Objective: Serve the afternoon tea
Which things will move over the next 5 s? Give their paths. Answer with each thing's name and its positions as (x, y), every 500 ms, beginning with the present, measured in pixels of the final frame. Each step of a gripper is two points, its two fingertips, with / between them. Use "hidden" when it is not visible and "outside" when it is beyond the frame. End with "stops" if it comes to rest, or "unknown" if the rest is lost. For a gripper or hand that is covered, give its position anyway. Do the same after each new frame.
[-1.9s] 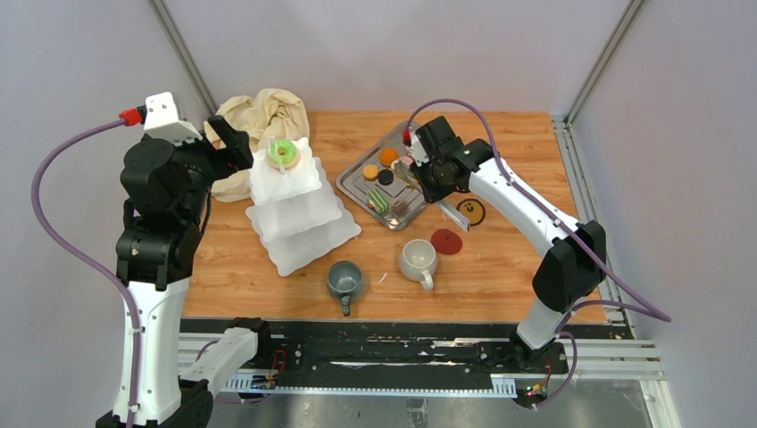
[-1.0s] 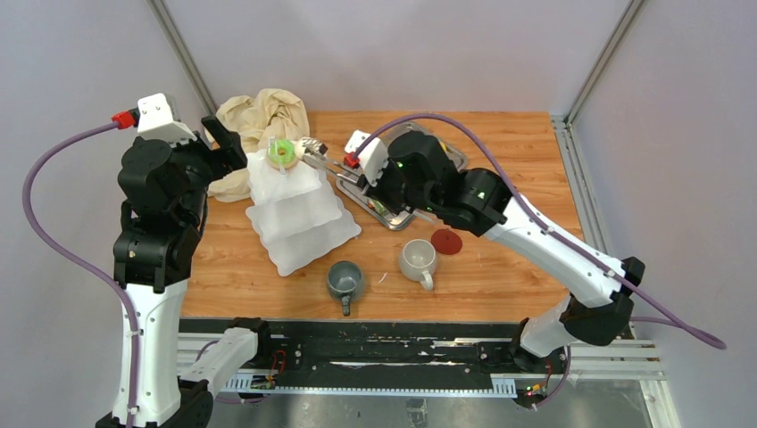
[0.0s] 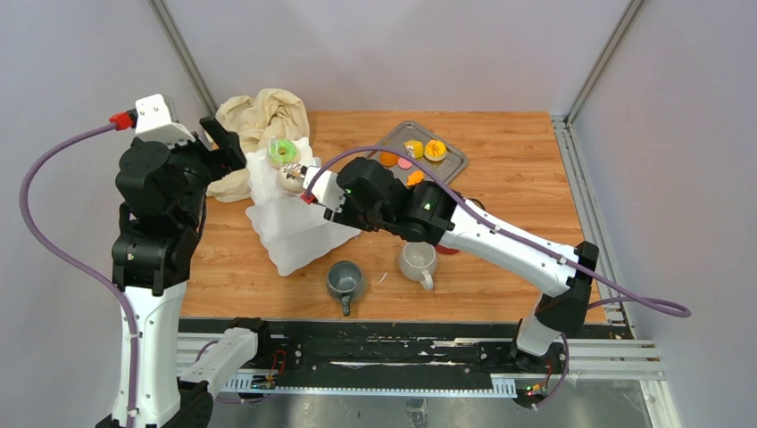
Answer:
metal serving tongs: (345, 199) (354, 195) (400, 182) (432, 204) (429, 216) (421, 215) (414, 210) (411, 194) (378, 189) (360, 190) (350, 193)
green striped cake slice: hidden hidden (377, 201) (377, 201) (377, 201) (377, 201) (376, 196) (368, 173) (333, 169) hidden hidden
robot's left gripper: (194, 144)/(235, 133) (194, 144)/(235, 133) (200, 144)/(240, 133) (205, 151)/(244, 139) (202, 178)/(241, 166) (201, 186)/(240, 173) stops
robot's right gripper: (351, 211)/(356, 195) (350, 210)/(357, 189) (380, 193)/(393, 176) (429, 210)/(442, 204) (416, 222)/(429, 216) (409, 221)/(423, 215) (409, 217)/(416, 213) (407, 193)/(415, 189) (365, 190)/(372, 185) (350, 195)/(356, 190) (339, 202)/(345, 197)

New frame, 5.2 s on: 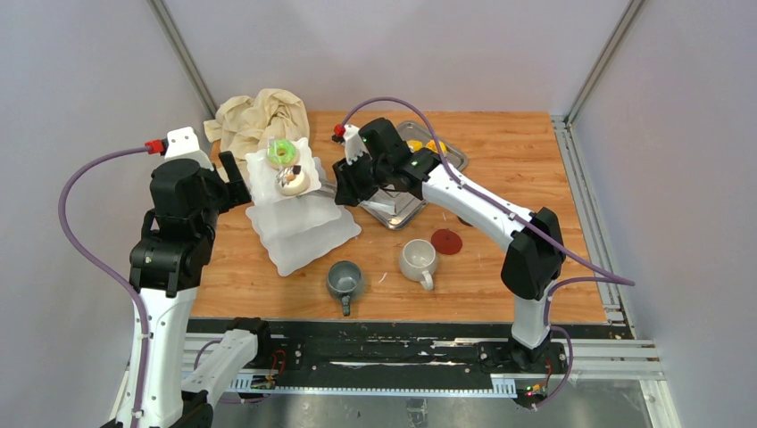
metal serving tongs: (348, 195) (372, 195) (399, 197) (430, 201) (433, 200) (431, 197) (433, 197) (434, 196) (439, 191) (441, 189) (430, 192)
robot's right gripper: (336, 202)/(345, 194) (349, 203)/(359, 195) (409, 191)/(420, 186) (431, 202)/(442, 201) (425, 203)/(437, 203) (429, 200)/(442, 200) (425, 199)/(440, 198) (428, 200)/(438, 198) (433, 190)/(444, 188) (435, 191)/(445, 189) (423, 190)/(432, 188)

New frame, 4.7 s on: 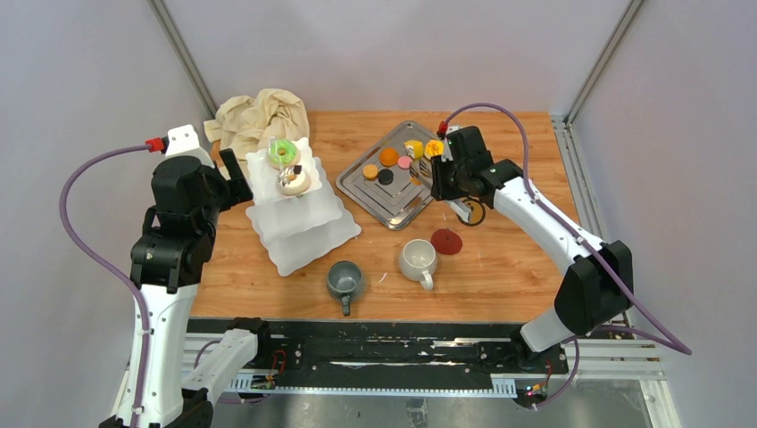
metal serving tongs: (440, 190) (421, 193) (429, 215) (432, 214) (430, 210) (428, 206) (429, 208) (423, 197) (392, 205) (358, 214) (340, 221)
orange fish-shaped pastry: (416, 173) (398, 180) (400, 194) (404, 189) (406, 187) (407, 186) (410, 186) (395, 173) (347, 185) (310, 199) (293, 209)
robot's right gripper: (434, 193)/(444, 190) (414, 192)/(423, 190) (424, 215)/(433, 213) (426, 217)/(436, 215) (423, 213)/(437, 210) (419, 209)/(433, 204) (424, 210)/(436, 206) (422, 194)/(433, 190) (385, 209)/(394, 200) (352, 218)/(360, 209) (335, 227)/(342, 218)

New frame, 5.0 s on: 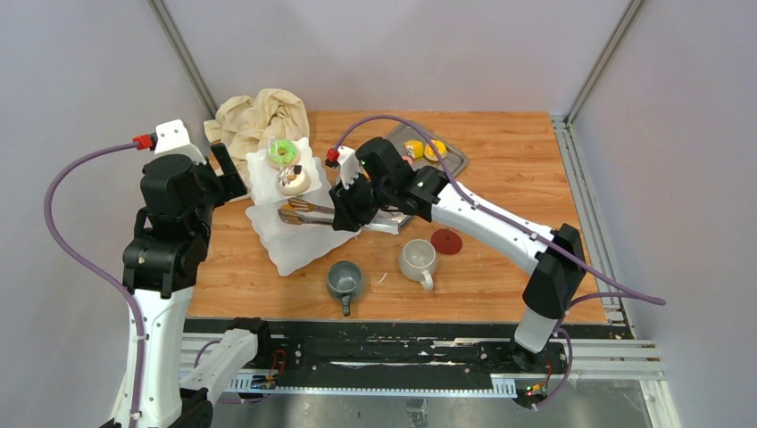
metal serving tongs: (339, 221) (329, 219) (321, 218) (321, 218) (337, 222) (384, 227) (434, 191) (439, 178) (433, 166) stops
robot's right gripper: (334, 227)/(341, 217) (323, 223)/(331, 215) (315, 222)/(323, 215) (315, 223)/(324, 215) (327, 226)/(337, 217) (375, 231)/(380, 227) (440, 194)/(448, 193) (431, 182)/(444, 178) (430, 166)/(445, 162) (426, 168)/(438, 165) (434, 166)/(444, 164)

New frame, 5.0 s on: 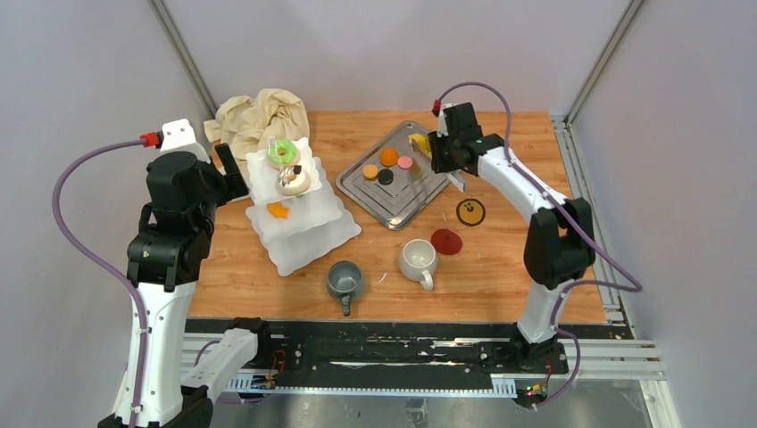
metal serving tongs: (438, 164) (420, 190) (394, 215) (366, 220) (359, 221) (357, 220) (395, 215) (455, 194) (451, 188) (452, 184) (444, 182)
yellow cake slice: (419, 142) (381, 158) (335, 191) (307, 208) (301, 212) stops
robot's right gripper: (435, 166)/(444, 164) (423, 187)/(432, 183) (387, 220)/(393, 213) (357, 227)/(362, 219) (354, 230)/(360, 222) (352, 229)/(361, 216) (385, 222)/(394, 211) (447, 194)/(459, 192) (448, 187)/(461, 186) (451, 187)/(465, 186) (440, 186)/(453, 185)

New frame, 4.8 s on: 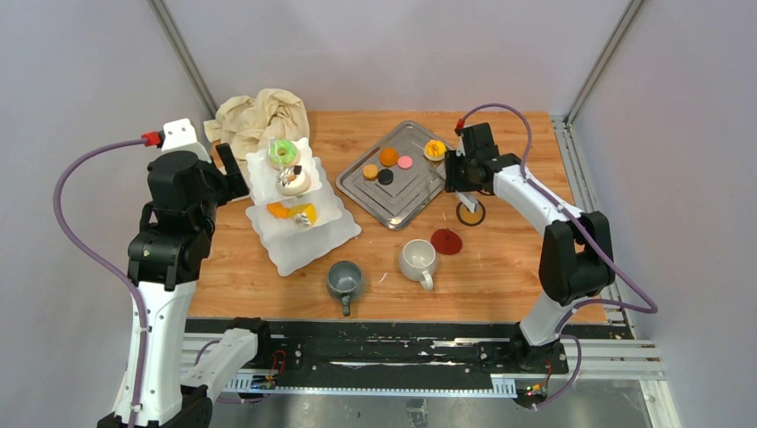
metal serving tongs: (451, 183) (432, 179) (427, 180) (428, 183) (410, 190) (386, 199) (367, 209) (364, 207) (369, 201) (407, 188) (419, 195)
pink round cookie: (405, 162) (405, 162) (406, 161) (408, 160) (382, 168) (348, 178) (321, 191) (321, 195) (318, 200) stops
robot's right gripper: (447, 187)/(461, 186) (424, 181)/(439, 178) (422, 182)/(436, 177) (422, 186)/(433, 183) (426, 166)/(438, 163) (388, 191)/(398, 184) (360, 215)/(368, 206) (355, 214)/(365, 204) (358, 209)/(368, 199) (389, 197)/(397, 192) (418, 196)/(431, 192)

